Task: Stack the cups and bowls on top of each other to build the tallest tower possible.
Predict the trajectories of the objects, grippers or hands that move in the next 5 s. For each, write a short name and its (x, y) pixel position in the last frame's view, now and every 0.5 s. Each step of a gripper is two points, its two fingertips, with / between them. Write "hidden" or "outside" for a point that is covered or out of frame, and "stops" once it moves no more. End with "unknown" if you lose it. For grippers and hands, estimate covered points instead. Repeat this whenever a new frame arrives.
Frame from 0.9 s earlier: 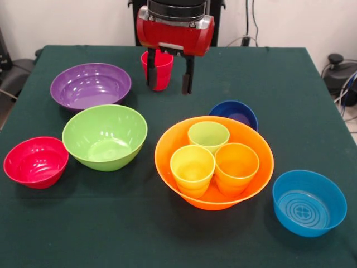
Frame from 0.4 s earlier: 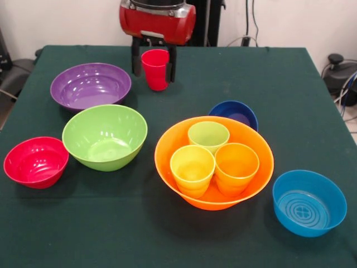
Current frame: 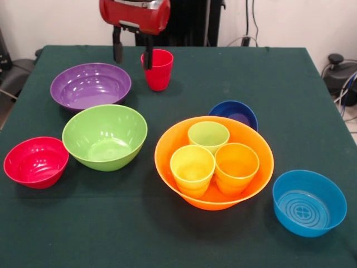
robot gripper: (119, 63)/(147, 69) (109, 72)/(135, 79) (111, 84)/(137, 90) (105, 80)/(129, 87) (87, 69)/(110, 76) (89, 73)/(111, 80) (88, 73)/(111, 80) (89, 71)/(112, 78) (98, 77)/(122, 83) (107, 80)/(131, 86) (118, 82)/(143, 87)

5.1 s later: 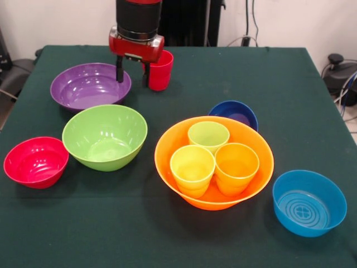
purple bowl: (91, 88) (91, 88) (91, 88) (91, 88) (91, 88) (90, 88) (79, 87) (74, 88) (70, 81) (70, 69) (79, 69)
robot gripper: (120, 82)/(145, 87) (124, 82)/(148, 87) (120, 82)/(143, 88) (115, 82)/(138, 88) (112, 82)/(134, 89) (109, 80)/(131, 87) (113, 84)/(120, 87) (107, 84)/(115, 88) (101, 77)/(109, 82) (101, 68)/(109, 72) (112, 67)/(120, 72)

